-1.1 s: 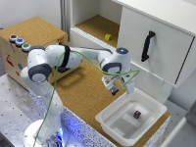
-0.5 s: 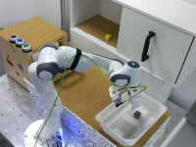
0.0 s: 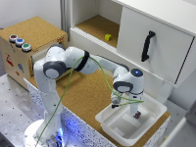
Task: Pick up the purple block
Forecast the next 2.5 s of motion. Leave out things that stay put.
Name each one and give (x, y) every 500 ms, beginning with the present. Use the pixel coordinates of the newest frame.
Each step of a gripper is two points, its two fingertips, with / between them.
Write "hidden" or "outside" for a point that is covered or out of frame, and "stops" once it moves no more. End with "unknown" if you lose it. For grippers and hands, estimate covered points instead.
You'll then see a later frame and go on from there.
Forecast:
gripper: (135, 111)/(136, 101) (135, 110)/(138, 101) (135, 114)/(139, 105) (136, 116)/(140, 108) (136, 115)/(139, 110) (141, 105)/(141, 101)

